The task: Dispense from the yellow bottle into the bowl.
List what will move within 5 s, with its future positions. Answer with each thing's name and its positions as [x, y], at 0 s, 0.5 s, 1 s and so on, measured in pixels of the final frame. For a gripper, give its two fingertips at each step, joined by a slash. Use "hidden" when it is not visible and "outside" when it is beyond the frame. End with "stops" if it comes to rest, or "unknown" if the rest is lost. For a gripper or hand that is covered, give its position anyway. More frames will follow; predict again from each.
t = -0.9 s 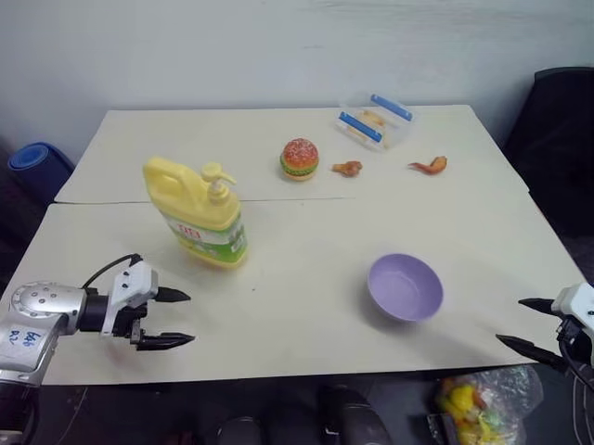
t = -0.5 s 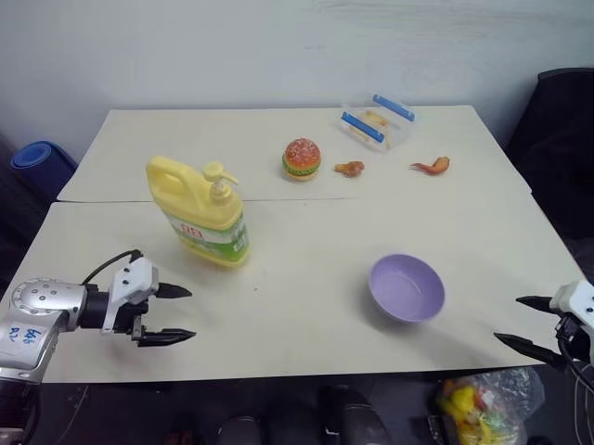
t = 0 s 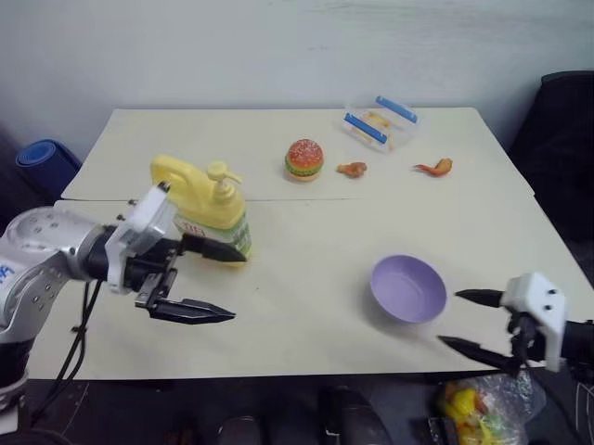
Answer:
purple bowl: [407, 288] [407, 288] [415, 286] [416, 285] [326, 211] [281, 198] [250, 188] [242, 188] [244, 195] [245, 198] [246, 202]
left gripper: [247, 260]/[236, 315] [292, 266]/[265, 324] [295, 261]/[268, 319] [290, 247]/[265, 304] [195, 127]/[195, 132] [202, 138]/[202, 144] [200, 144]/[200, 149] [197, 154]/[197, 159] [199, 163]/[199, 168] stops
right gripper: [454, 294]/[437, 337] [399, 296]/[379, 331] [396, 307]/[389, 312] [399, 307]/[392, 312] [329, 235]/[323, 247] [291, 222]/[287, 234] [265, 213]/[263, 226] [259, 214]/[259, 228] [262, 220]/[262, 233] [263, 223]/[264, 237] [265, 227]/[265, 241]

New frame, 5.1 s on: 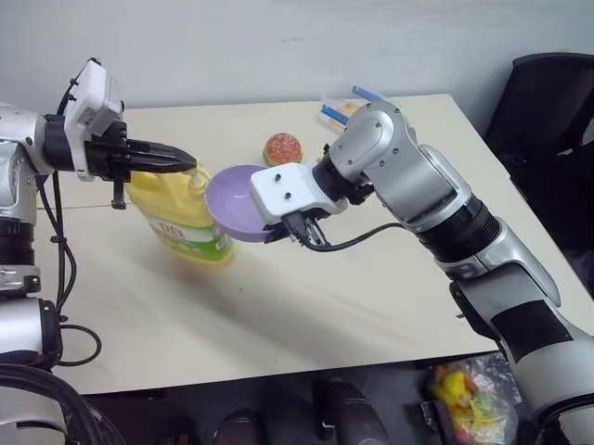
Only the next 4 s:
purple bowl: [244, 204] [243, 205] [241, 206] [240, 207] [239, 208] [238, 210] [285, 233] [337, 243] [336, 248]
left gripper: [197, 161]/[197, 166] [196, 160]/[196, 165] [195, 159]/[195, 164] [194, 160]/[194, 165] [198, 161]/[198, 166] [200, 169]/[200, 173] [192, 143]/[189, 177] [212, 224]/[197, 287] [214, 227]/[200, 289]
right gripper: [263, 229]/[264, 243] [262, 230]/[263, 244] [261, 231]/[263, 245] [261, 232]/[263, 246] [260, 234]/[262, 248] [260, 235]/[262, 249] [296, 257]/[296, 269] [337, 265]/[338, 280] [343, 252]/[344, 294]

